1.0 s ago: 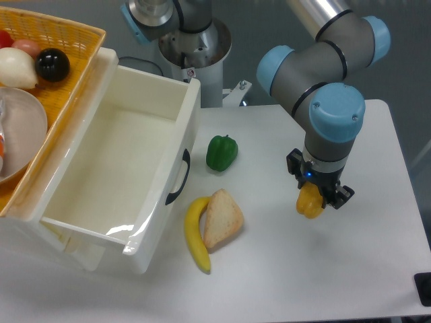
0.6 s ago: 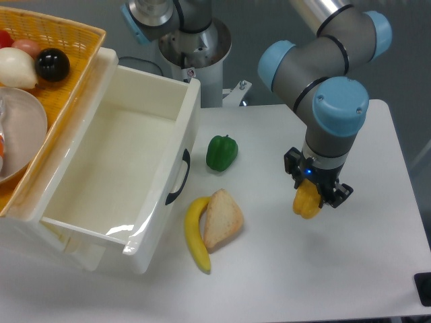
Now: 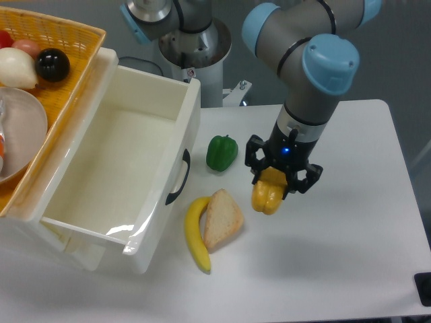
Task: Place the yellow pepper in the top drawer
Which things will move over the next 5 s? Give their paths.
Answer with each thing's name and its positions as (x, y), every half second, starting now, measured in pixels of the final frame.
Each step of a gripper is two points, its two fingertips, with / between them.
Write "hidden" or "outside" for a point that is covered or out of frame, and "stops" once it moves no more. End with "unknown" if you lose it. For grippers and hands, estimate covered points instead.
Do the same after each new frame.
yellow bell pepper: (269, 191) (235, 181) (193, 153) (158, 141) (138, 140) (133, 144) (125, 150) (126, 155) (124, 158) (124, 159) (128, 167)
gripper: (267, 190)/(263, 188) (237, 182)/(233, 180) (192, 150)/(187, 148) (157, 141)/(153, 139) (137, 139)/(133, 136) (134, 145)/(129, 143) (127, 150)/(122, 147) (130, 156)/(123, 152) (135, 162)/(116, 152) (139, 163)/(112, 148) (145, 164)/(107, 143)

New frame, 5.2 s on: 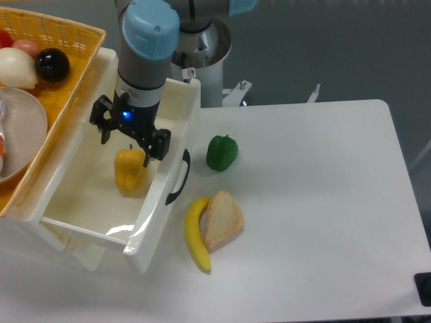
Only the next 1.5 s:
gripper: (145, 163)/(107, 142) (153, 159)/(112, 138) (199, 162)/(155, 146) (262, 181)/(223, 161)

